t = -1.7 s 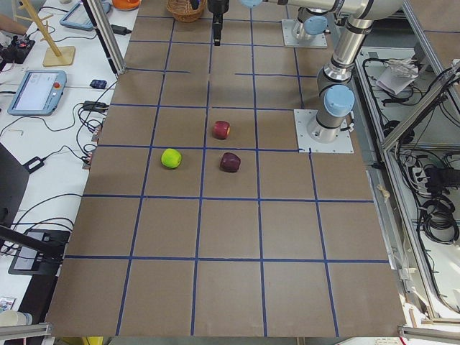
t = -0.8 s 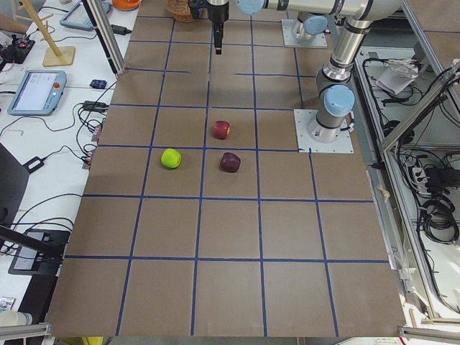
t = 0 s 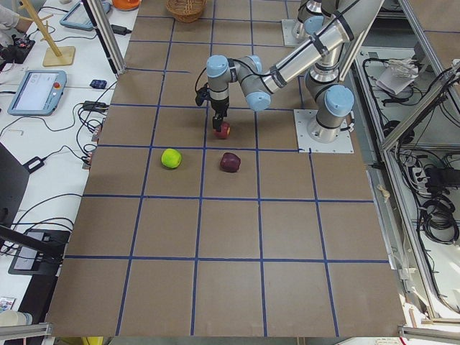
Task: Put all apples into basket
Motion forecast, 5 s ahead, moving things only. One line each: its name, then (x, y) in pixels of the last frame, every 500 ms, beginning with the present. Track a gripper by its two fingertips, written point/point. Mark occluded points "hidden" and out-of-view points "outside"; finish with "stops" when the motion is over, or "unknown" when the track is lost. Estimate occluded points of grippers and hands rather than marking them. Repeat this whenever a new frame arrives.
red apple: (221, 130) (217, 112) (212, 95) (209, 78) (212, 68) stops
robot's left gripper: (219, 131)/(224, 117) (220, 136)/(226, 121) (214, 125)/(216, 113) (209, 85)/(208, 74) (213, 76)/(210, 65) (207, 72)/(201, 58) (204, 87)/(202, 72) (213, 129)/(216, 113) (226, 163)/(232, 147) (229, 171)/(235, 155) (225, 167)/(230, 154)
robot's right gripper: outside outside outside outside outside outside (205, 20)/(206, 11) (209, 53)/(207, 43) (214, 65)/(211, 55) (213, 70)/(211, 60) (212, 76)/(209, 66)

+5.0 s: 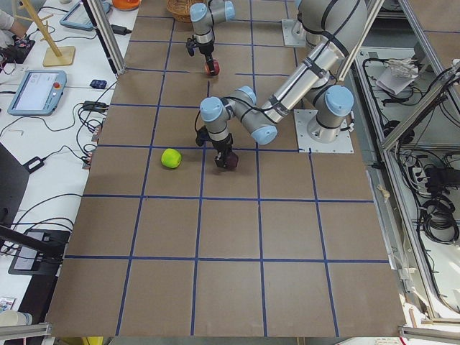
dark purple-red apple: (228, 160) (211, 119) (208, 90) (207, 68) (209, 69) (211, 70) stops
green apple: (171, 158) (171, 158) (171, 158) (171, 158) (171, 158) (171, 158) (171, 158) (171, 158) (171, 158) (173, 155) (178, 144)
robot's left gripper: (225, 165)/(229, 153) (211, 130)/(212, 117) (206, 91)/(204, 80) (210, 75)/(208, 64) (211, 75)/(209, 61) (198, 78)/(194, 64) (180, 116)/(183, 100) (167, 151)/(177, 136) (164, 161)/(176, 147) (165, 167)/(177, 153) (173, 156)/(181, 143)
robot's right gripper: (212, 76)/(209, 66) (209, 68)/(207, 60) (196, 25)/(197, 17) outside outside outside outside outside (190, 18)/(189, 10) (204, 49)/(199, 41) (212, 64)/(206, 56)

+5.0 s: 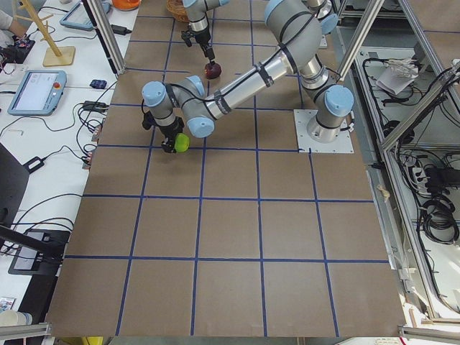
green apple: (179, 143) (190, 120) (201, 98) (207, 78) (210, 66) stops
robot's left gripper: (174, 154)/(181, 140) (192, 124)/(194, 109) (203, 106)/(202, 92) (204, 90)/(201, 77) (211, 73)/(210, 62) (213, 74)/(213, 63) (213, 65)/(213, 51) (226, 57)/(226, 44) (233, 51)/(233, 38) (223, 48)/(222, 33) (223, 47)/(222, 33)
robot's right gripper: (212, 65)/(207, 58) (215, 75)/(209, 67) (215, 80)/(210, 72) (206, 65)/(203, 58) (188, 17)/(189, 10) (186, 0)/outside (188, 4)/outside (187, 5)/outside outside (194, 27)/(192, 19) (208, 60)/(204, 52)

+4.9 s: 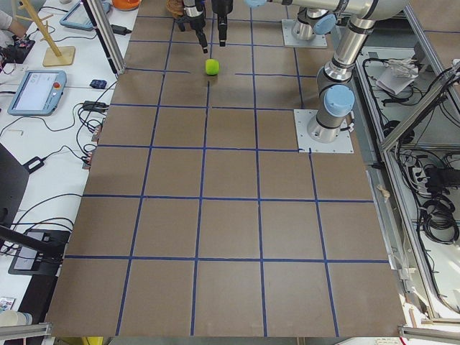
green apple: (212, 67) (212, 67) (212, 67) (211, 68) (200, 36) (190, 9) (189, 6) stops
robot's right gripper: (206, 56)/(202, 48) (212, 70)/(208, 61) (214, 76)/(209, 68) (210, 76)/(206, 68) (198, 46)/(196, 39) (183, 5)/outside (183, 4)/outside (184, 7)/outside outside outside outside

